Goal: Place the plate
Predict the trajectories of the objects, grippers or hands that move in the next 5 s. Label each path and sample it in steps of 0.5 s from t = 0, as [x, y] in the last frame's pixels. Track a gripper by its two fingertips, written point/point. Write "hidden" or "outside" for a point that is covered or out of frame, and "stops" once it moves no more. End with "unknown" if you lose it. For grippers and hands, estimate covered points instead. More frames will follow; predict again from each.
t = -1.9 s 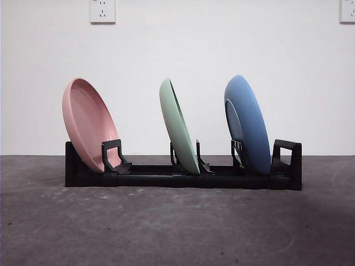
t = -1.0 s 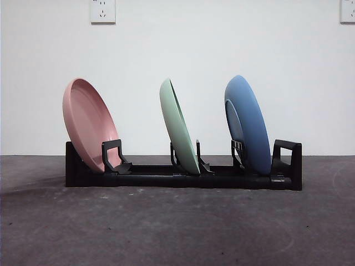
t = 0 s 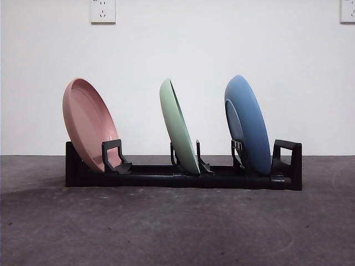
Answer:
blue plate: [248, 125] [248, 125] [248, 125] [248, 125] [248, 125] [248, 125] [247, 126] [247, 102] [254, 46] [280, 25] [274, 71]
right gripper: outside outside [292, 0]/[325, 19] [256, 8]/[290, 57] [229, 46]/[260, 84] [223, 72]/[246, 91] [227, 81]/[234, 84] [231, 56]/[236, 56] [235, 0]/[240, 0] outside [215, 60]/[224, 53]

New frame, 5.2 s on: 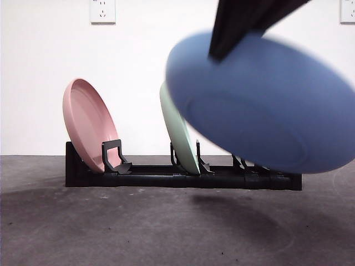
blue plate: [265, 103] [201, 202] [198, 219] stops
pink plate: [92, 125] [92, 125] [92, 125] [92, 125] [92, 125] [92, 125] [92, 125] [91, 125] [90, 125] [88, 110] [82, 56]
left gripper: outside outside outside outside [32, 27]/[72, 0] [23, 76]/[71, 63] [52, 70]/[92, 87] [59, 77]/[86, 92] [65, 81]/[76, 88] [70, 67]/[74, 71] [67, 35]/[70, 39]
right gripper: [215, 60]/[224, 53] [138, 214]/[147, 201] [123, 249]/[174, 205] [181, 12]/[226, 45] outside outside outside outside outside outside outside

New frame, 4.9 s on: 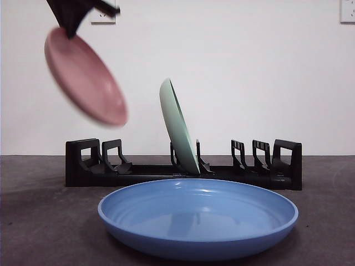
pink plate: [86, 76] [89, 21] [121, 4] [115, 47] [162, 143] [193, 188] [200, 194] [197, 209] stops
left gripper: [67, 35]/[70, 39] outside outside outside [96, 122]/[102, 117] [122, 166]/[127, 162] [122, 174]/[139, 166] [94, 160]/[142, 139] [65, 115]/[122, 86] outside outside

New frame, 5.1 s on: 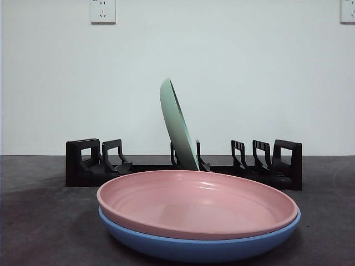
green plate: [179, 126] [179, 126] [179, 126] [185, 108] [216, 38] [257, 17] [249, 94] [212, 163] [199, 192] [197, 202] [197, 202]
right gripper: outside [158, 27]/[184, 60] [155, 82]/[173, 97] [160, 84]/[165, 86] outside outside outside [147, 152]/[157, 144] [132, 193]/[169, 165] outside outside

